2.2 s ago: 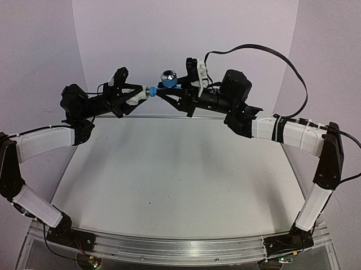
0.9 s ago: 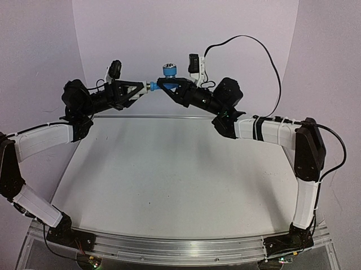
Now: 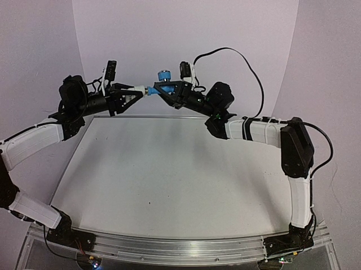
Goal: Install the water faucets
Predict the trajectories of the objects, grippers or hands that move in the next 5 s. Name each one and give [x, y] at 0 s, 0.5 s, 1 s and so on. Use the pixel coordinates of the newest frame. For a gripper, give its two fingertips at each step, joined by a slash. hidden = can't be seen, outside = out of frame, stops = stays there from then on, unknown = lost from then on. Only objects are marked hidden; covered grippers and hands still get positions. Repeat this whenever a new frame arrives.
blue faucet with chrome cap: [162, 85] [160, 94] [159, 107] [160, 125] [160, 128] [157, 119] [159, 114] [162, 116] [163, 120] stops
white pipe elbow fitting: [135, 92] [136, 99] [136, 111] [139, 125] [137, 129] [134, 121] [134, 116] [135, 116] [136, 119] stops
robot's left gripper: [142, 91]/[143, 96] [141, 97]/[144, 105] [142, 109]/[143, 118] [143, 121]/[144, 131] [140, 128]/[142, 137] [136, 118]/[140, 123] [137, 112]/[139, 109] [141, 120]/[142, 111] [141, 121]/[142, 111] stops
robot's right gripper: [153, 87]/[152, 89] [152, 95]/[151, 98] [152, 107]/[151, 113] [153, 122]/[152, 128] [157, 124]/[154, 148] [180, 126]/[177, 148] [180, 127]/[188, 113] [179, 142]/[182, 113] [178, 131]/[178, 106] [168, 137]/[167, 117] [161, 131]/[162, 117]

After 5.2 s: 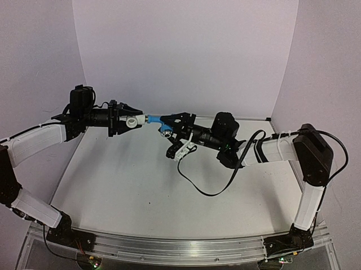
blue faucet with chrome cap: [163, 123] [162, 123] [161, 121] [161, 120] [163, 122] [163, 124] [159, 121] [155, 109] [157, 102] [159, 116] [159, 123]
white pipe elbow fitting: [135, 121] [134, 121] [134, 121] [133, 122] [135, 125] [137, 127] [134, 125] [131, 115] [131, 107] [131, 116] [130, 121]
robot's left gripper: [141, 124]/[142, 113] [140, 124]/[141, 114] [140, 122]/[140, 116] [138, 120]/[138, 126] [141, 122]/[140, 133] [143, 123]/[143, 133] [136, 120]/[138, 130] [134, 112]/[137, 118] [137, 110]/[137, 103] [137, 123]/[137, 112] [136, 124]/[136, 113]
robot's right gripper: [160, 129]/[161, 119] [158, 128]/[159, 119] [157, 129]/[158, 117] [156, 128]/[157, 118] [156, 124]/[158, 122] [158, 120]/[159, 128] [161, 115]/[164, 137] [188, 115]/[194, 121] [186, 133]/[189, 104] [171, 133]/[171, 113] [160, 130]/[160, 117]

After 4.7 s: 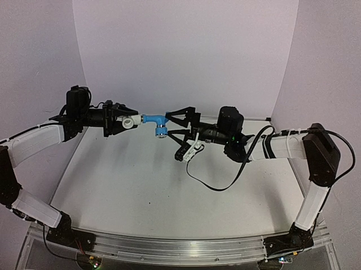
blue faucet with chrome cap: [159, 123] [158, 124] [158, 124] [157, 124] [159, 120] [159, 114] [159, 106] [160, 113] [158, 111] [151, 104] [153, 112]
white pipe elbow fitting: [131, 121] [130, 122] [130, 123] [129, 123] [132, 118] [132, 113] [131, 107] [133, 114] [131, 113] [127, 106] [128, 111]
robot's left gripper: [137, 124]/[137, 113] [136, 125]/[136, 114] [136, 125]/[136, 114] [136, 126]/[135, 115] [141, 119]/[141, 111] [141, 112]/[140, 113] [137, 103]/[137, 110] [139, 113]/[139, 120] [135, 109]/[136, 113] [130, 103]/[132, 101] [134, 113]/[134, 105]
robot's right gripper: [168, 133]/[166, 116] [157, 129]/[157, 117] [154, 129]/[154, 121] [152, 130]/[153, 121] [155, 127]/[155, 116] [155, 120]/[158, 111] [153, 101]/[154, 102] [156, 110]/[156, 119] [174, 105]/[174, 126] [189, 122]/[202, 135] [188, 137]/[203, 119]

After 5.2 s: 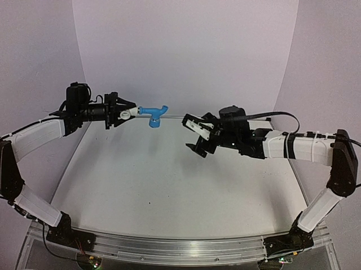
blue faucet with chrome cap: [154, 115] [154, 119] [154, 123] [153, 126] [152, 127] [151, 126] [153, 123] [155, 122] [154, 122] [149, 117] [148, 116]
white pipe elbow fitting: [129, 113] [128, 117] [127, 120] [126, 121] [126, 123] [127, 123] [128, 119] [129, 115] [129, 114] [128, 112] [126, 112]
robot's left gripper: [134, 115]/[135, 106] [134, 125]/[134, 114] [133, 125]/[133, 114] [133, 125]/[133, 114] [133, 127]/[133, 116] [134, 125]/[134, 116] [135, 119]/[135, 114] [135, 116]/[134, 117] [136, 118]/[137, 118] [132, 112]/[135, 110] [129, 110]/[131, 103]
robot's right gripper: [187, 145]/[197, 122] [171, 136]/[170, 112] [159, 137]/[154, 122] [153, 129]/[152, 119] [152, 129]/[151, 122] [152, 130]/[152, 122] [151, 130]/[153, 123] [152, 127]/[155, 126] [157, 124]/[155, 130] [179, 130]/[177, 146] [182, 131]/[194, 124]

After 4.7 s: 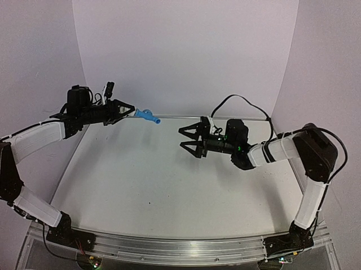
blue faucet with chrome cap: [147, 115] [149, 117] [150, 122] [151, 132] [150, 135] [148, 133] [147, 125] [153, 115] [148, 112] [146, 112] [151, 122]
white pipe elbow fitting: [127, 111] [126, 113] [125, 118] [125, 126] [125, 128] [124, 126] [125, 119] [127, 109] [125, 107] [125, 109] [128, 119]
robot's left gripper: [130, 112]/[133, 108] [130, 112]/[132, 104] [133, 126]/[134, 116] [132, 133]/[132, 122] [132, 134]/[133, 123] [132, 132]/[132, 122] [132, 123]/[133, 116] [134, 111]/[135, 106] [133, 112]/[134, 107] [128, 109]/[129, 102] [136, 122]/[136, 112]
robot's right gripper: [179, 131]/[181, 144] [179, 139]/[190, 123] [168, 141]/[167, 119] [159, 137]/[154, 124] [152, 138]/[150, 131] [150, 137]/[148, 130] [148, 132]/[149, 125] [155, 118]/[156, 118] [156, 116]/[155, 121] [179, 123]/[177, 136] [164, 141]/[173, 118]

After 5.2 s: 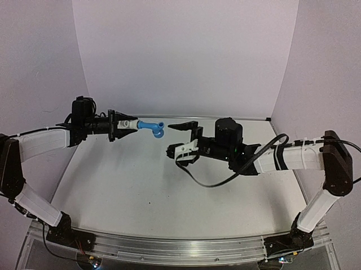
blue faucet with chrome cap: [153, 128] [152, 135] [150, 134] [150, 133] [150, 133] [150, 125] [154, 122] [156, 118] [154, 111] [150, 116] [153, 122]
white pipe elbow fitting: [129, 124] [128, 131] [126, 130] [125, 129] [126, 128] [125, 120] [131, 115] [134, 107] [130, 105] [129, 112] [132, 118]
robot's left gripper: [136, 129]/[136, 119] [135, 137]/[136, 126] [133, 136]/[133, 125] [133, 136]/[134, 125] [132, 132]/[133, 122] [130, 121]/[131, 112] [139, 120]/[140, 110] [139, 108]/[141, 102] [134, 105]/[135, 100] [134, 115]/[136, 107] [138, 122]/[139, 113]
robot's right gripper: [168, 150]/[170, 126] [167, 148]/[160, 134] [157, 146]/[150, 133] [157, 148]/[150, 135] [167, 148]/[169, 121] [159, 137]/[167, 116] [155, 129]/[160, 120] [158, 118]/[160, 119] [172, 101]/[167, 113] [167, 131]/[176, 120] [162, 135]/[167, 111]

